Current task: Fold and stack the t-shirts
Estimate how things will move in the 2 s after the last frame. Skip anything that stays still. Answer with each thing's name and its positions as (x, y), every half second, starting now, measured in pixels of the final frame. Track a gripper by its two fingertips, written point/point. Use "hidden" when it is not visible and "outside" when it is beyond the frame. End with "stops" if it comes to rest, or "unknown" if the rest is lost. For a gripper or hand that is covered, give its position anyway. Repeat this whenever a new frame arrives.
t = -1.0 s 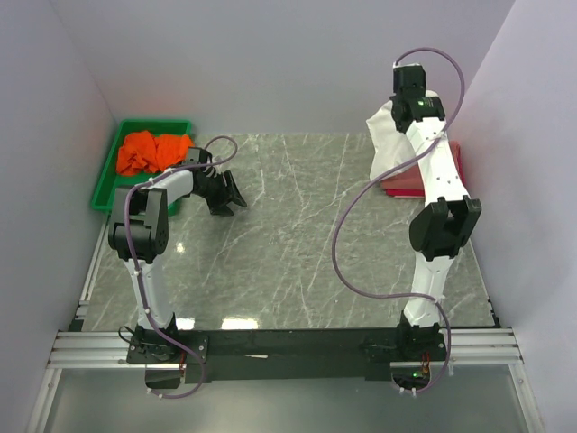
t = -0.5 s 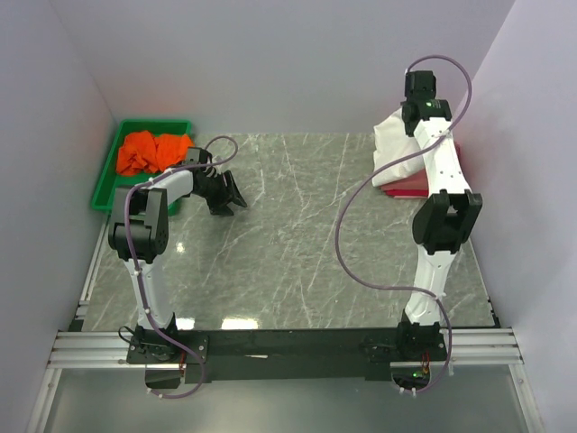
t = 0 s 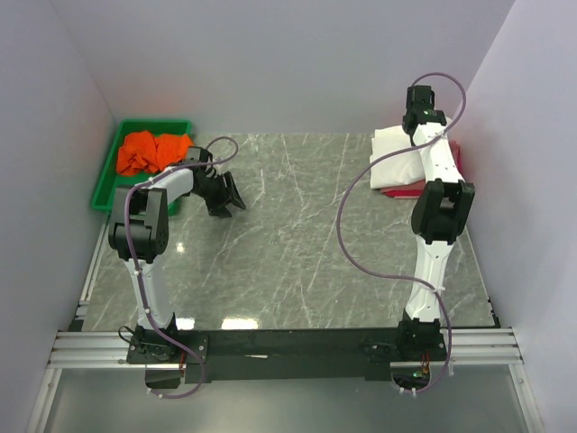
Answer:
robot's left gripper: (232, 215)/(245, 208) (229, 216)/(243, 209) (228, 212)/(242, 205) (226, 201)/(241, 194) (217, 209)/(234, 201)
robot's right gripper: (432, 146)/(433, 146) (444, 147)/(445, 147) (435, 155)/(462, 154) (391, 148)/(421, 151) (339, 207)/(367, 211)

